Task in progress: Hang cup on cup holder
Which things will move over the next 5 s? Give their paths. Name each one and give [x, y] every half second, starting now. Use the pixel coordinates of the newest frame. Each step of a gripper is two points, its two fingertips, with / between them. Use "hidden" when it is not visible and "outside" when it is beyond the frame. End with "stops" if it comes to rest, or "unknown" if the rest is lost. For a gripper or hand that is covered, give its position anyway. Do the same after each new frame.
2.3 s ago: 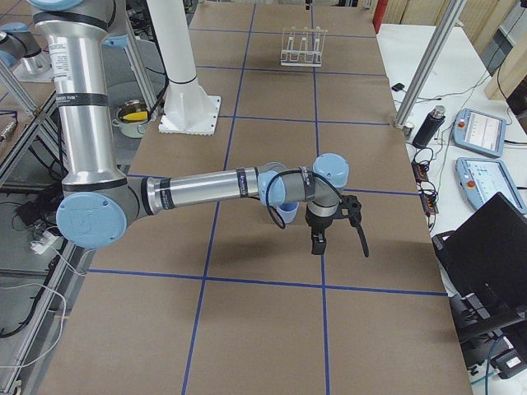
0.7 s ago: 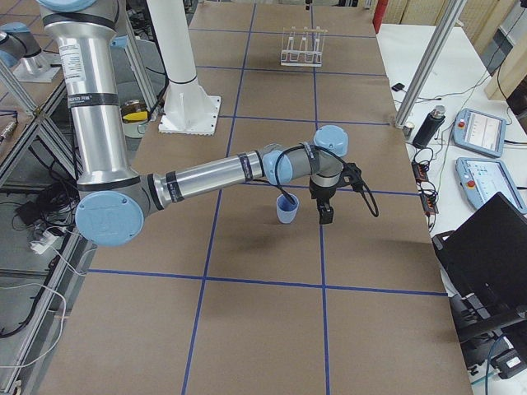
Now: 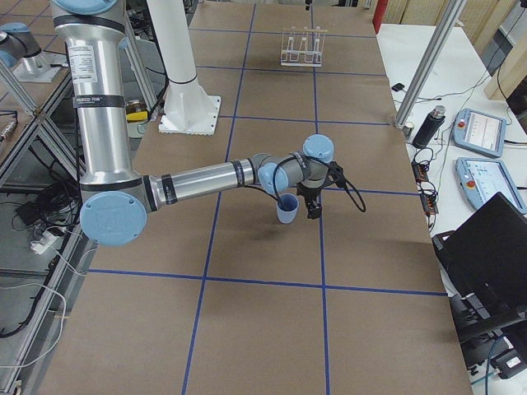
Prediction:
light blue cup: [287, 209] [287, 209] [287, 209] [286, 202] [286, 185] [286, 169] hidden hidden hidden [273, 60] [270, 56]
robot's left gripper: [309, 4]/[306, 11] [309, 4]/[306, 11] [309, 4]/[306, 11] [309, 4]/[307, 11] [310, 4]/[307, 11] [313, 3]/[309, 9] [319, 2]/[314, 9] [322, 4]/[319, 9] [315, 11]/[314, 9] [308, 16]/[308, 9] [298, 25]/[299, 13]
robot's right gripper: [299, 195]/[309, 216] [290, 196]/[300, 217] [285, 200]/[294, 219] [284, 204]/[291, 219] [286, 208]/[286, 209] [292, 171]/[292, 172] [297, 130]/[297, 131] [292, 105]/[292, 107] [284, 85]/[284, 86] [276, 72]/[276, 73] [267, 65]/[268, 66]

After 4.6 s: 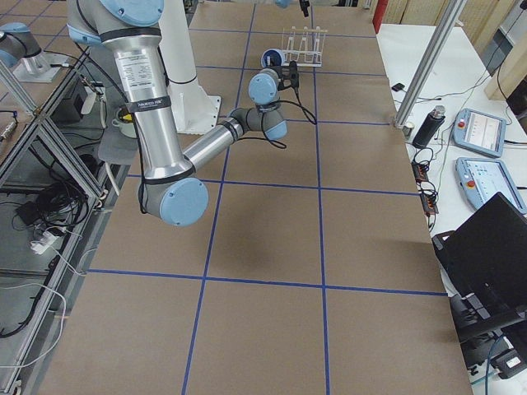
light blue cup: [273, 60] [268, 54] [263, 48] [258, 42] stops
robot's left gripper: [306, 18]/[306, 9] [295, 27]/[297, 15] [289, 34]/[292, 18] [280, 40]/[284, 21] [272, 41]/[276, 19] [266, 44]/[270, 22] [261, 46]/[266, 24] [257, 46]/[262, 24] [256, 47]/[260, 27] stops
robot's right gripper: [274, 69]/[274, 71] [265, 63]/[265, 64] [260, 58]/[260, 60] [260, 53]/[260, 54] [257, 51]/[258, 52] stops

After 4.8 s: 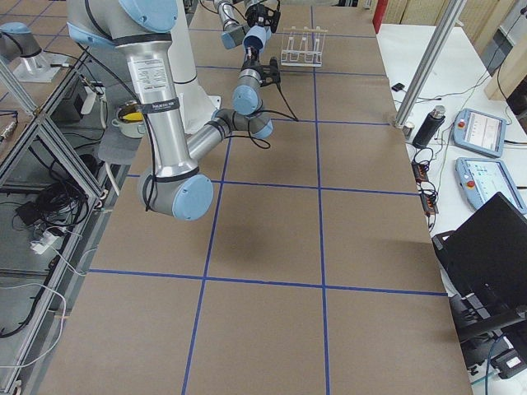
light blue cup: [255, 39] [256, 41] [257, 42] [263, 42] [278, 40] [287, 33] [293, 24] [301, 21] [310, 23] [319, 24] [322, 27]
robot's left gripper: [255, 44]/[259, 28] [253, 45]/[257, 29] [253, 47]/[257, 31] [264, 46]/[267, 31] [281, 39]/[284, 28] [283, 27]/[284, 24] [292, 15]/[292, 18] [301, 6]/[300, 12] [316, 10]/[315, 17] [323, 14]/[323, 21] [325, 18]/[325, 25]
robot's right gripper: [257, 51]/[257, 52] [256, 45]/[259, 60] [264, 49]/[269, 71] [298, 78]/[304, 101] [330, 107]/[335, 131] [351, 140]/[355, 164] [352, 185]/[365, 205] [335, 208]/[348, 230] [326, 213]/[337, 236] [323, 211]/[334, 235] [322, 210]/[332, 233]

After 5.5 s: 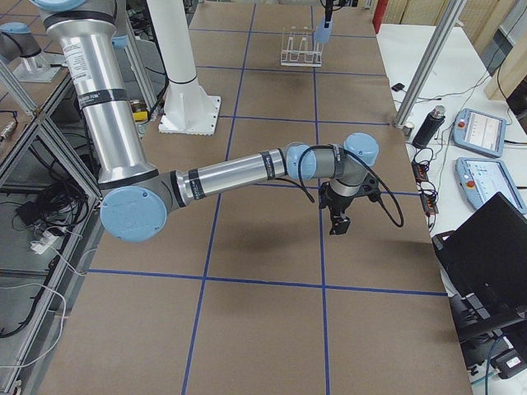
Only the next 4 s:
light blue cup: [323, 31] [319, 36] [317, 46] [316, 50] stops
robot's left gripper: [325, 22]/[325, 28] [322, 26]/[322, 33] [320, 30]/[319, 37] [320, 24]/[319, 32] [321, 5]/[319, 13] outside/[307, 0] outside/[299, 0] outside outside
robot's right gripper: [322, 209]/[332, 233] [322, 209]/[332, 233] [322, 209]/[332, 232] [325, 208]/[337, 232] [316, 226]/[325, 252] [305, 243]/[310, 272] [295, 250]/[297, 280] [295, 247]/[297, 277] [294, 246]/[296, 276]

